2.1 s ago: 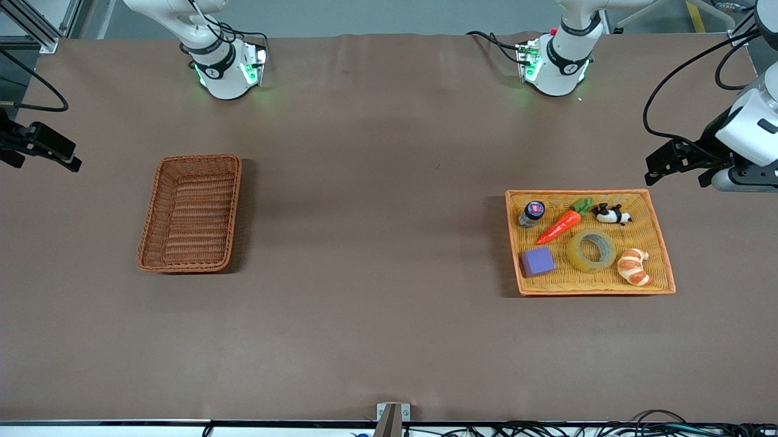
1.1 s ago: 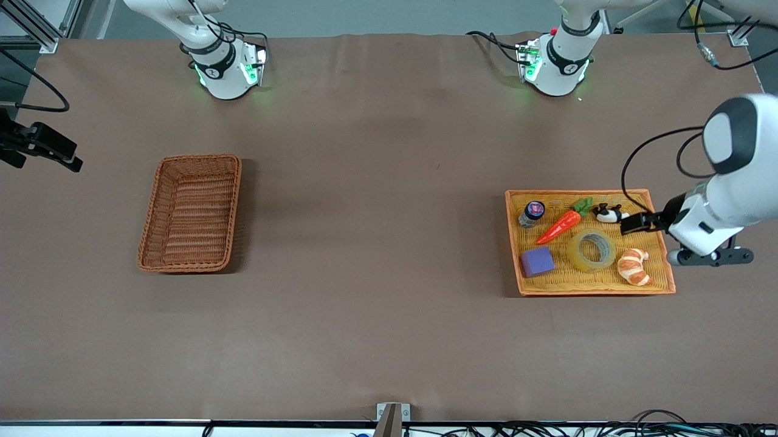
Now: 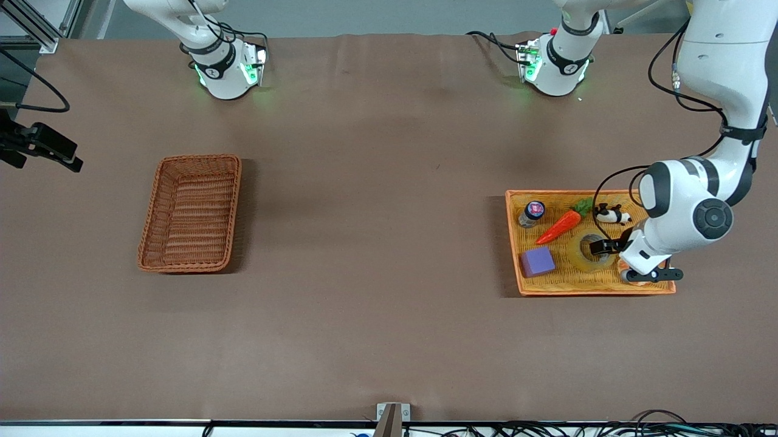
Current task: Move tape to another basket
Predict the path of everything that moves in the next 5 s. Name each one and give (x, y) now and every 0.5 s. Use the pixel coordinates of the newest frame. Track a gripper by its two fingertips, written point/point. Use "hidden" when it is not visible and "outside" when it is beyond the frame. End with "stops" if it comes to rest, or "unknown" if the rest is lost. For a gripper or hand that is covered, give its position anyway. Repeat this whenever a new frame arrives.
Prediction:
yellow tape roll: (592, 251) (597, 248) (597, 244) (526, 232) (446, 218) (382, 210) (358, 218) (354, 226) stops
robot's left gripper: (596, 252)/(628, 251) (596, 251)/(613, 250) (618, 246)/(625, 246) (555, 236)/(563, 236) (455, 218)/(463, 219) (391, 216)/(399, 217) (369, 218)/(376, 219) (358, 227)/(374, 231) (376, 236)/(414, 241) (472, 239)/(518, 237) (568, 230)/(620, 231)
robot's right gripper: (26, 164)/(78, 167) (26, 163)/(78, 167) (26, 163)/(78, 167) (25, 163)/(77, 167) (28, 166)/(80, 169) (36, 167)/(86, 169) (60, 183)/(107, 184) (101, 216)/(145, 214) (167, 232)/(209, 231) (280, 229)/(319, 228) (316, 226)/(349, 222)

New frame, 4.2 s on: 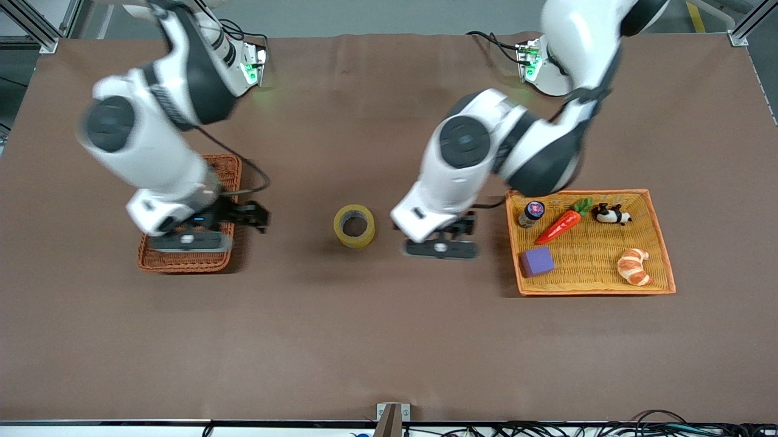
yellow tape roll: (354, 226) (354, 226) (354, 226) (353, 227) (351, 230) (339, 231) (269, 229) (198, 227) (182, 216) (190, 213) (193, 216)
robot's left gripper: (410, 234)/(451, 236) (513, 238)/(562, 238) (585, 214)/(636, 218) (601, 198)/(653, 201) (604, 197)/(652, 198) (604, 188)/(651, 189) (599, 187)/(646, 188) (608, 188)/(656, 189) (613, 189)/(661, 189) (620, 191)/(670, 190) (622, 191)/(671, 190)
robot's right gripper: (221, 230)/(262, 229) (305, 228)/(341, 226) (317, 228)/(349, 224) (318, 234)/(349, 230) (322, 236)/(348, 232) (329, 237)/(336, 236) (286, 239)/(294, 239) (164, 234)/(174, 233) (158, 221)/(166, 219) (173, 221)/(181, 219) (160, 230)/(186, 225)

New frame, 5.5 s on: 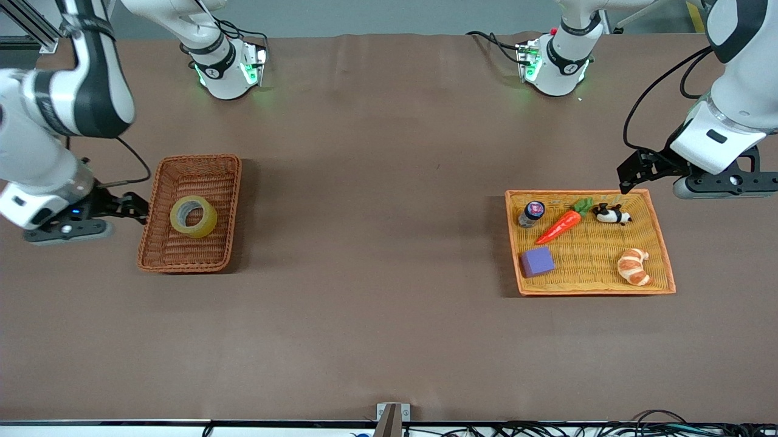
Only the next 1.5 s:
robot's left gripper: (624, 191)/(674, 190) (627, 192)/(677, 191) (643, 182)/(694, 180) (642, 173)/(694, 171)
robot's right gripper: (99, 227)/(143, 221) (18, 202)/(73, 199) (13, 161)/(66, 160) (16, 173)/(69, 174)

